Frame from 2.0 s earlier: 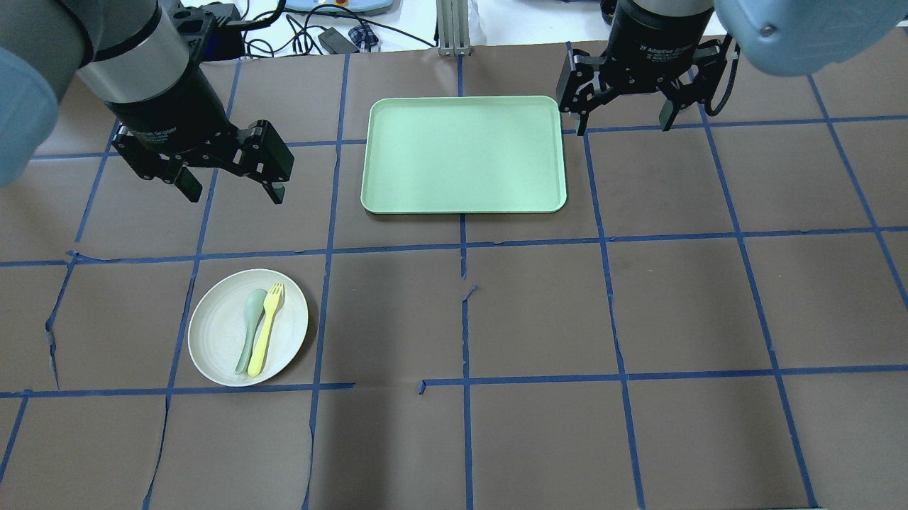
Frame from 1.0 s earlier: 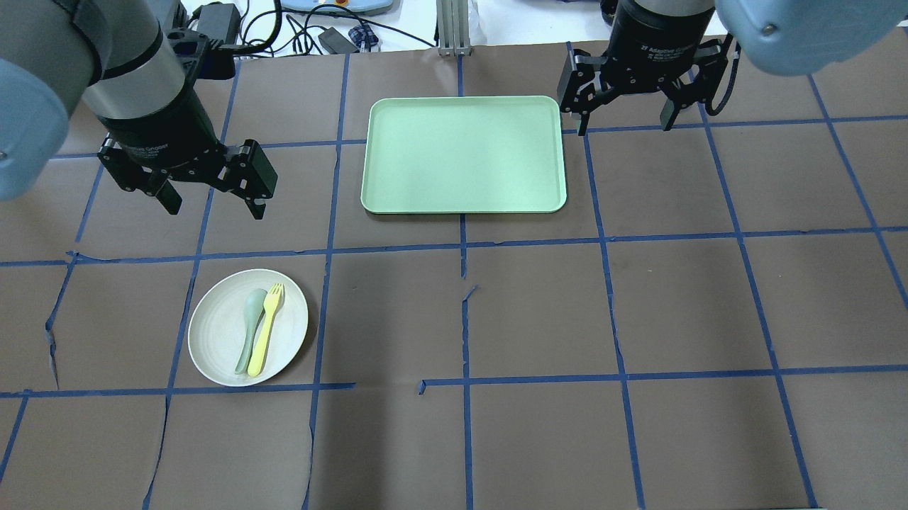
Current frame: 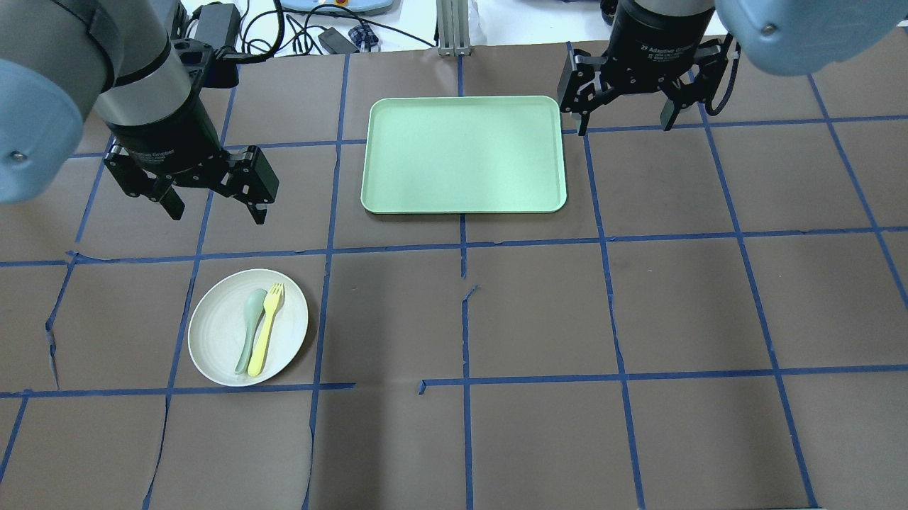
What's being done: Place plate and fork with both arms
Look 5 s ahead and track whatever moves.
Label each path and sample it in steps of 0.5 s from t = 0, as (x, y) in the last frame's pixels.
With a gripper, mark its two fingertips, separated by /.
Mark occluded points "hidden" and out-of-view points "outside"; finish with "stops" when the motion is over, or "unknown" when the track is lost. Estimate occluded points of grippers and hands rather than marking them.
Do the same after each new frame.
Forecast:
white round plate: (248, 327) (248, 327) (248, 327) (248, 327) (249, 327) (249, 327) (253, 327) (258, 325) (254, 311) (250, 270) (312, 199)
yellow plastic fork: (265, 330) (265, 330) (265, 330) (266, 330) (266, 329) (267, 329) (269, 328) (275, 326) (270, 310) (267, 271) (325, 202)
pale green spoon: (250, 330) (250, 330) (250, 330) (250, 330) (250, 330) (251, 330) (254, 330) (259, 328) (254, 313) (251, 274) (310, 207)
robot's left gripper: (183, 214)/(259, 217) (158, 214)/(232, 216) (124, 242)/(184, 238) (131, 280)/(177, 273) (163, 309)/(199, 299) (184, 324)/(214, 314) (200, 330)/(214, 325) (207, 331)/(211, 330) (206, 326)/(208, 325) (192, 276)/(194, 276) (248, 197)/(250, 196)

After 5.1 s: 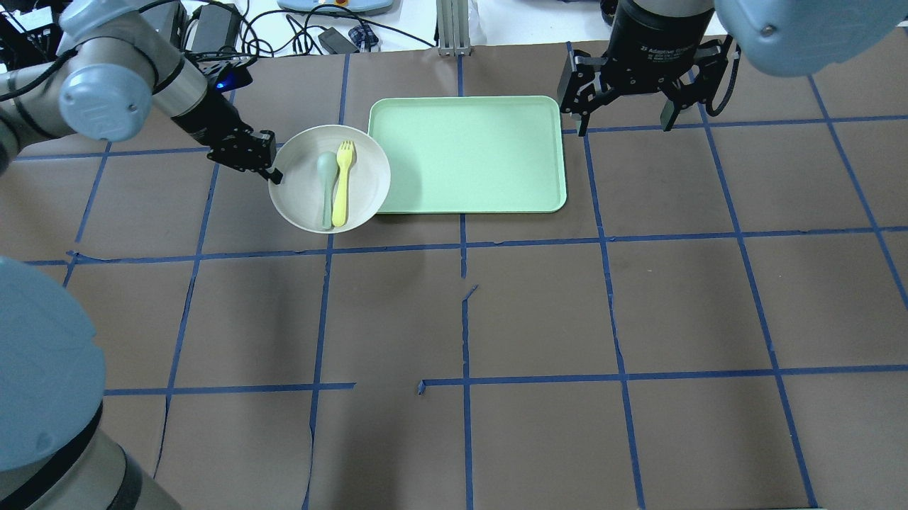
white round plate: (329, 178) (412, 143) (452, 145) (470, 154) stops
yellow plastic fork: (342, 183) (423, 148) (460, 151) (477, 160) stops
pale green spoon: (326, 188) (408, 154) (446, 156) (463, 164) stops
robot's left gripper: (274, 180)/(276, 180) (362, 140)/(364, 140) (405, 144)/(407, 143) (414, 150)/(420, 150) (385, 138)/(421, 134) (301, 130)/(352, 129) (238, 151)/(301, 146) (206, 218)/(277, 213) (190, 235)/(264, 231) stops
robot's right gripper: (583, 129)/(660, 125) (584, 129)/(661, 125) (583, 129)/(660, 125) (583, 129)/(660, 125) (583, 129)/(660, 125) (582, 130)/(659, 126) (560, 106)/(631, 104) (524, 88)/(582, 88) (494, 117)/(541, 115) (480, 144)/(512, 142) (474, 158)/(502, 155)

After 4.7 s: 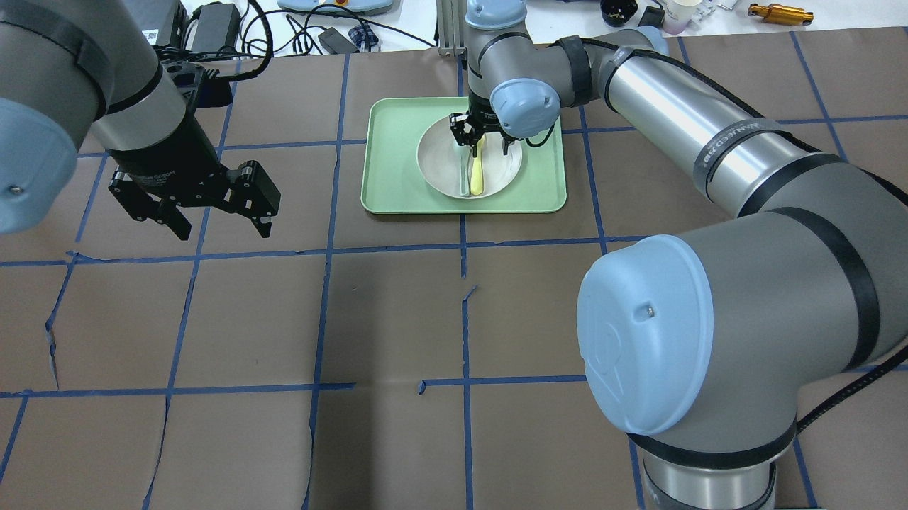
yellow plastic fork: (477, 160) (477, 160) (477, 160) (480, 160) (480, 159) (481, 156) (483, 152) (522, 136) (543, 149) (546, 160) (545, 163)
robot's left gripper: (191, 234)/(265, 231) (193, 233)/(266, 230) (186, 224)/(259, 228) (180, 228)/(254, 234) (190, 224)/(262, 229) (198, 209)/(270, 212) (199, 204)/(271, 205) (201, 209)/(272, 209) stops
robot's right gripper: (477, 151)/(505, 149) (473, 161)/(500, 159) (474, 166)/(500, 164) (476, 167)/(502, 164) (469, 169)/(496, 167) (474, 172)/(493, 170) (479, 169)/(489, 168) (511, 145)/(522, 144) (544, 160)/(555, 161) (540, 171)/(551, 171) (538, 172)/(552, 172)

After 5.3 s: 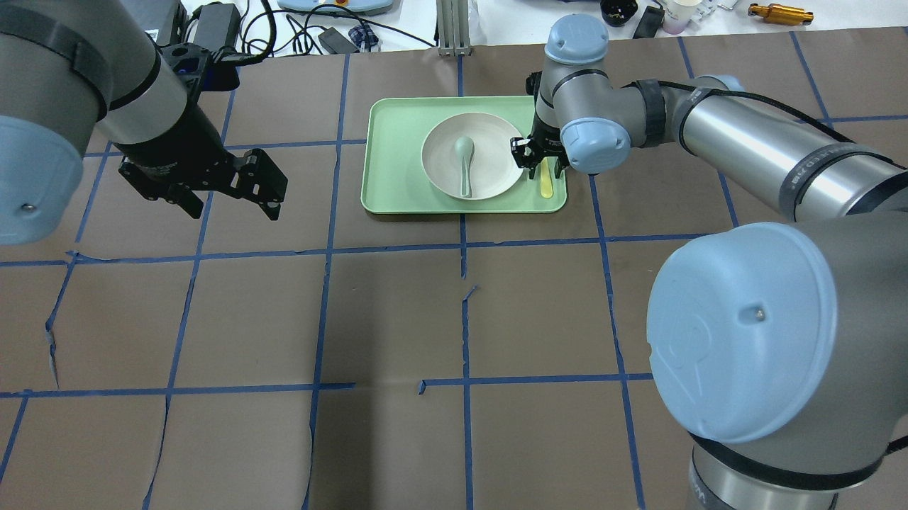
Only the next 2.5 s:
robot's left gripper: (203, 212)/(274, 213) (200, 211)/(271, 212) (201, 213)/(272, 214) (198, 214)/(270, 215) (191, 222)/(263, 226) (189, 223)/(261, 227)
robot's right gripper: (534, 172)/(556, 171) (530, 154)/(579, 153) (557, 129)/(617, 126) (581, 128)/(650, 122) (586, 137)/(658, 131) (586, 141)/(660, 135)

